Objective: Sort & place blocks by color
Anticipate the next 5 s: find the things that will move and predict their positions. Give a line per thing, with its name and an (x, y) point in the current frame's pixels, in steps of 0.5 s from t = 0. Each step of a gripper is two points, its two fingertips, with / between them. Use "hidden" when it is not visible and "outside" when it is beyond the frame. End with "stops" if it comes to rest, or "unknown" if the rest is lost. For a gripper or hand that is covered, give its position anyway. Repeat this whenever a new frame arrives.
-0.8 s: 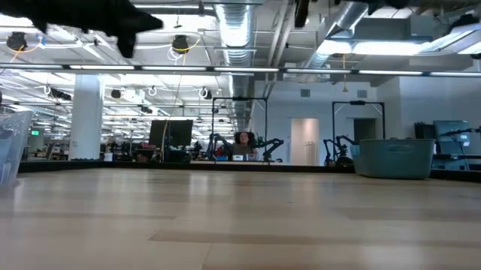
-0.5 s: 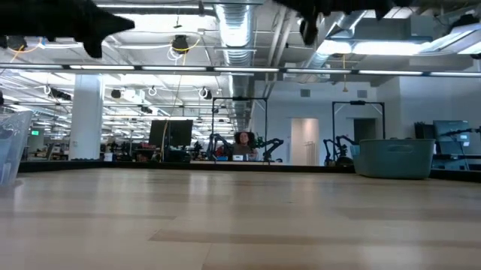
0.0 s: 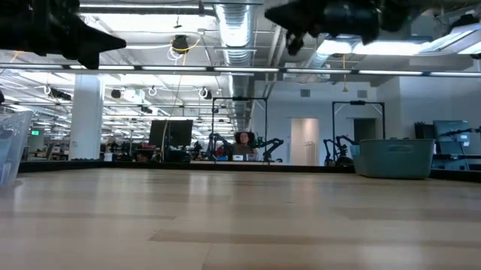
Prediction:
robot's left gripper: (126, 44)/(126, 44) (127, 40)/(127, 40) (129, 39)/(129, 39) (129, 45)/(129, 45) (126, 61)/(126, 61) stops
robot's right gripper: (262, 5)/(262, 5) (325, 13)/(325, 13) outside (409, 6)/(409, 6) (405, 43)/(404, 43) (418, 41)/(417, 41) (404, 49)/(402, 50) (403, 51)/(399, 52) stops

